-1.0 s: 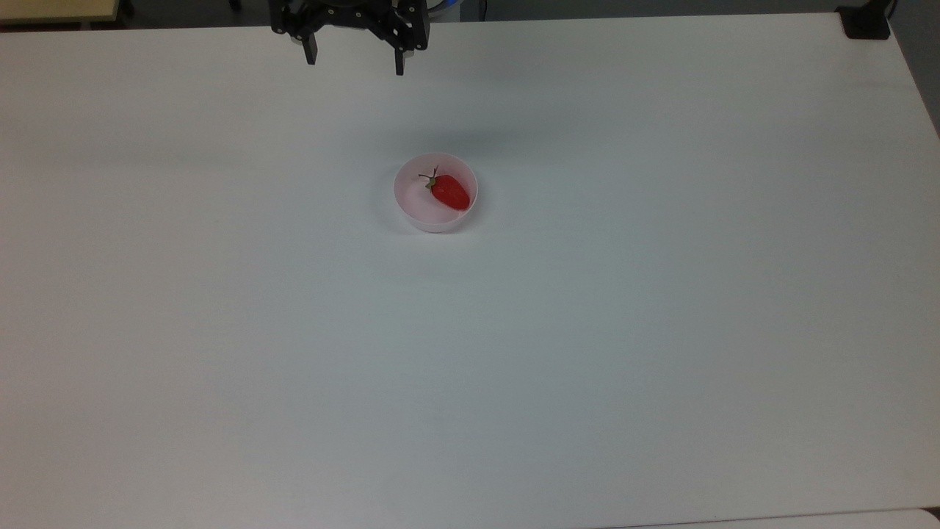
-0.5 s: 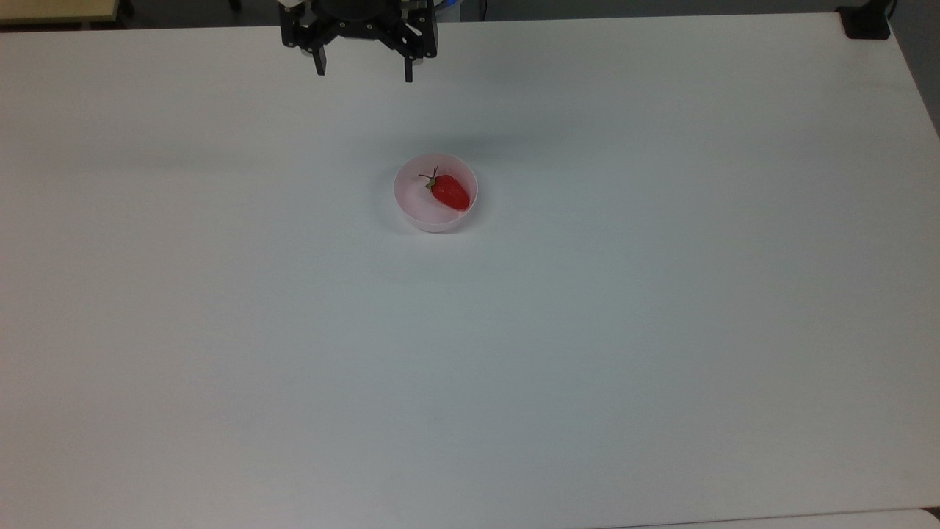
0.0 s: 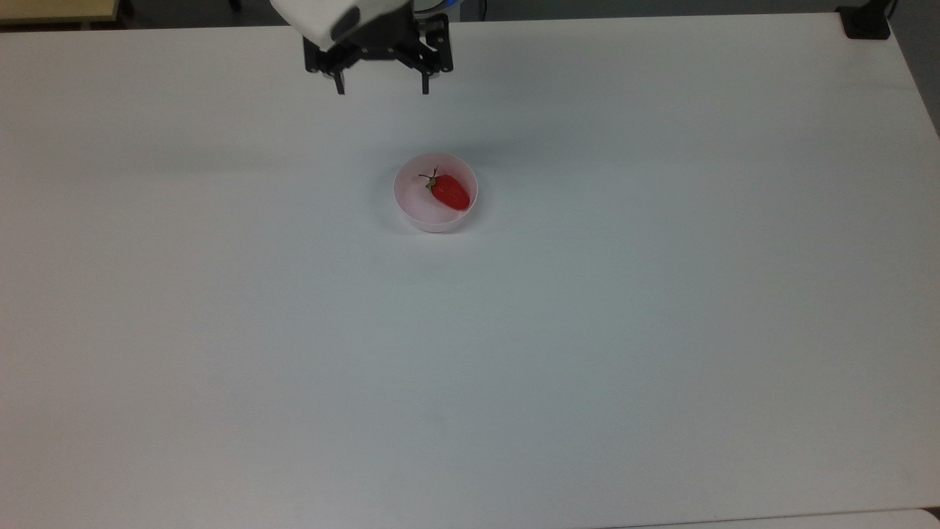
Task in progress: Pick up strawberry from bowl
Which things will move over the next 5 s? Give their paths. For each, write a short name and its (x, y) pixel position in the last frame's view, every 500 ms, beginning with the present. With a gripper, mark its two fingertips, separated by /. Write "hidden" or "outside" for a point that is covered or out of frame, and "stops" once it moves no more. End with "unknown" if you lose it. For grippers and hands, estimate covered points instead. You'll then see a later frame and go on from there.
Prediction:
gripper: (346, 86)/(421, 86) (376, 135)/(441, 130) (403, 193)/(456, 182) (421, 195)/(470, 183) (421, 200)/(462, 188) (424, 200)/(454, 190) (417, 194)/(449, 185) (402, 186)/(435, 175) (414, 186)/(445, 172) (417, 197)/(447, 182) (413, 203)/(436, 191)

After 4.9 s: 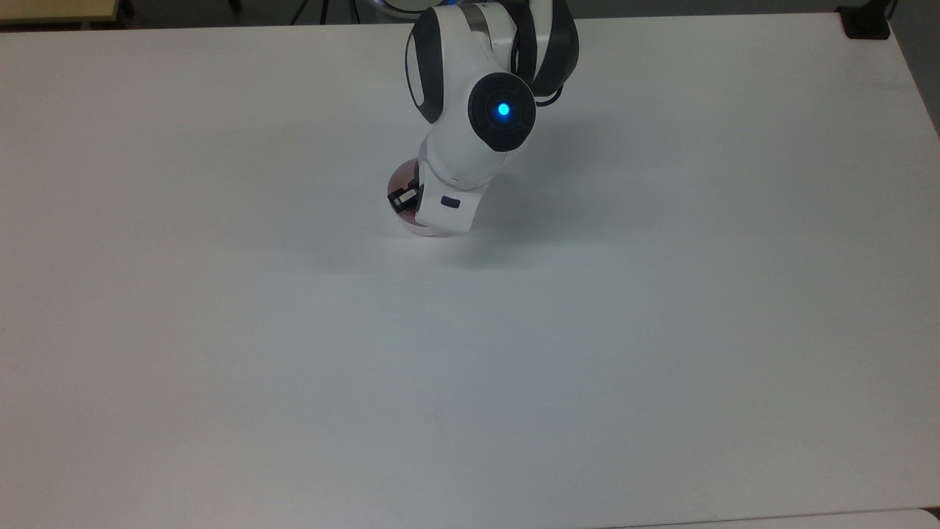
red strawberry: hidden hidden (433, 207) (431, 208) (436, 210) (439, 213) (438, 213) (440, 214) (437, 206) (366, 212) (300, 230)
gripper: (411, 204)/(438, 189) (413, 203)/(435, 192) (416, 186)/(434, 176) (393, 182)/(429, 163) (413, 209)/(460, 201) (426, 205)/(474, 209) (420, 201)/(457, 206) (427, 208)/(455, 213) (427, 201)/(452, 204) (377, 175)/(406, 178) (288, 218)/(321, 223)

